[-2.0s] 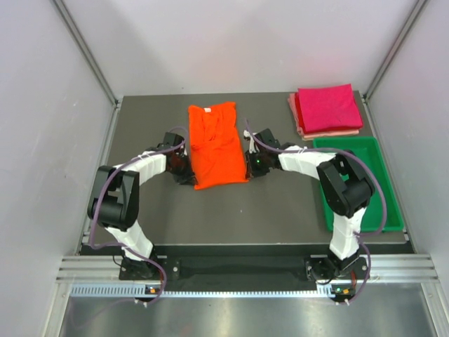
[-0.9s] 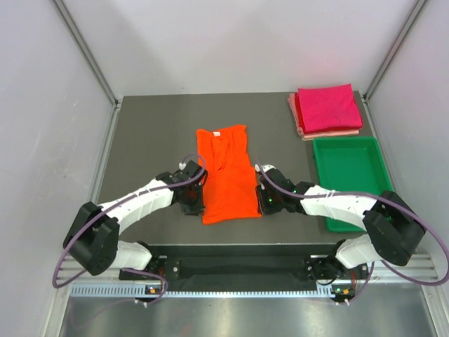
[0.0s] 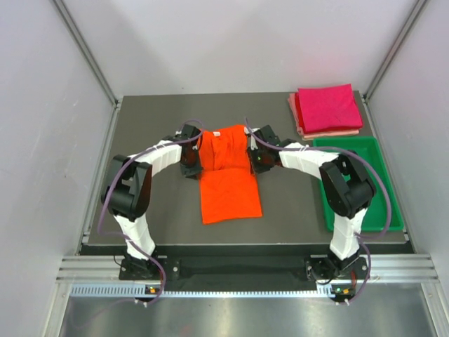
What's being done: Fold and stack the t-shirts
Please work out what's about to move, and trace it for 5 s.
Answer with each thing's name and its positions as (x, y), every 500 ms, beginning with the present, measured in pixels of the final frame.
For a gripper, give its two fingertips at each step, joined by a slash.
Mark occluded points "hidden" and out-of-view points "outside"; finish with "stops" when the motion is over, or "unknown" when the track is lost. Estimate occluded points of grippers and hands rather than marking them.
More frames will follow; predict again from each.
orange t-shirt: (227, 176) (227, 176) (227, 176) (224, 164) (223, 161) stops
robot's left gripper: (197, 178)/(199, 178) (201, 144)/(204, 143) (203, 140)/(205, 139) (204, 125)/(207, 124) (187, 130)/(193, 129) (190, 182)/(195, 180) (197, 160)/(200, 159) (200, 159)/(200, 159) (197, 156)/(197, 156) (196, 156)/(196, 156) (187, 158)/(190, 157)
robot's right gripper: (252, 172)/(254, 172) (249, 145)/(254, 144) (241, 137)/(246, 137) (242, 124)/(246, 125) (249, 128)/(256, 129) (252, 180)/(259, 181) (249, 170)/(254, 170) (247, 162)/(250, 162) (248, 160)/(248, 160) (247, 158)/(247, 158) (248, 159)/(254, 158)

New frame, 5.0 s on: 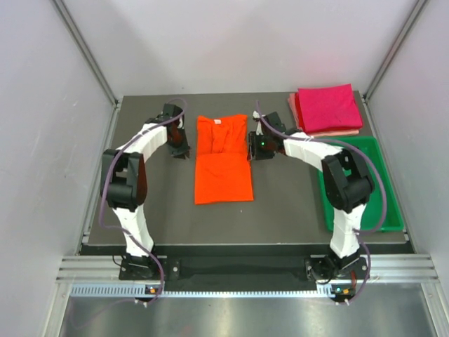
orange t-shirt: (223, 161) (223, 161) (223, 161) (223, 161) (225, 164) (228, 168) (228, 162) (227, 148) (224, 142) stops
robot's left gripper: (186, 158)/(189, 157) (193, 199)/(197, 197) (195, 204)/(199, 202) (197, 202)/(197, 202) (198, 203)/(198, 203) (203, 206)/(203, 206) (210, 182)/(210, 182) (201, 132)/(201, 132) (196, 123)/(196, 123) (193, 126)/(194, 125) (188, 121)/(191, 119)
robot's right gripper: (249, 159)/(255, 159) (250, 191)/(259, 192) (250, 196)/(256, 198) (249, 196)/(255, 198) (254, 200)/(254, 200) (265, 202)/(265, 202) (268, 180)/(268, 180) (253, 120)/(253, 120) (244, 113)/(244, 113) (242, 115)/(245, 116) (251, 120)/(259, 121)

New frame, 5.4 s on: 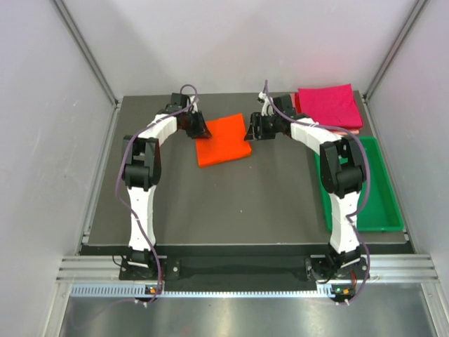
orange t-shirt: (222, 140) (222, 140) (222, 140) (222, 140) (224, 143) (228, 149) (231, 155) stops
robot's left gripper: (208, 137)/(210, 136) (206, 137)/(208, 135) (204, 135)/(207, 133) (194, 146)/(200, 145) (198, 163)/(204, 160) (202, 165)/(202, 165) (204, 179)/(206, 178) (209, 145)/(213, 144) (213, 142)/(216, 142) (211, 133)/(215, 132) (201, 140)/(206, 139)
robot's right gripper: (245, 139)/(254, 139) (244, 151)/(252, 150) (247, 153)/(247, 153) (246, 150)/(253, 150) (244, 150)/(250, 150) (247, 156)/(247, 156) (257, 175)/(257, 175) (256, 156)/(263, 156) (256, 139)/(260, 139) (261, 138)/(264, 138) (255, 141)/(265, 142)

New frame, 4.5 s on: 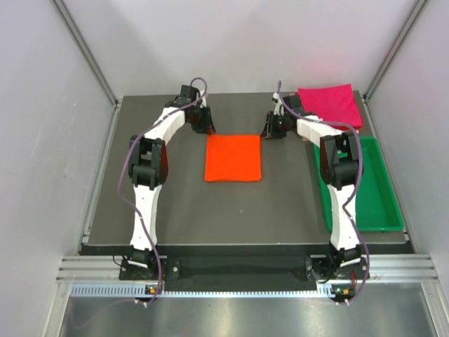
orange t-shirt: (233, 158) (233, 158) (233, 158) (233, 157) (243, 146) (274, 128) (301, 115) (311, 109) (319, 106) (325, 103) (328, 102)
robot's left gripper: (211, 133)/(215, 132) (201, 140)/(206, 139) (200, 160)/(204, 159) (200, 160)/(204, 159) (200, 161)/(205, 159) (201, 160)/(205, 159) (201, 161)/(205, 160) (202, 162)/(206, 161) stops
robot's right gripper: (261, 138)/(264, 138) (255, 141)/(265, 142) (250, 144)/(258, 144) (252, 144)/(252, 144) (258, 127)/(258, 127) (284, 111)/(284, 111) (306, 93)/(306, 93) (322, 83)/(322, 83) (335, 82)/(335, 82) (344, 74)/(344, 74) (342, 78)/(346, 77)

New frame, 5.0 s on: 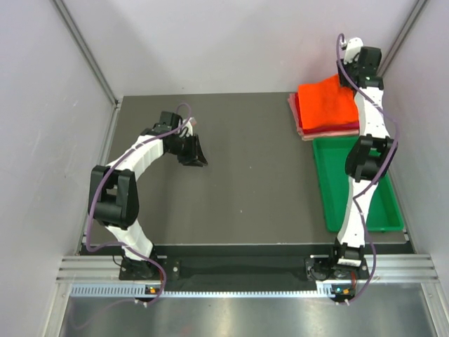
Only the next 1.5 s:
robot's left gripper: (204, 165)/(208, 164) (206, 161)/(210, 160) (195, 141)/(211, 143) (192, 154)/(208, 157)
robot's right gripper: (342, 78)/(348, 77) (335, 79)/(361, 79) (304, 135)/(329, 136) (306, 155)/(330, 161)

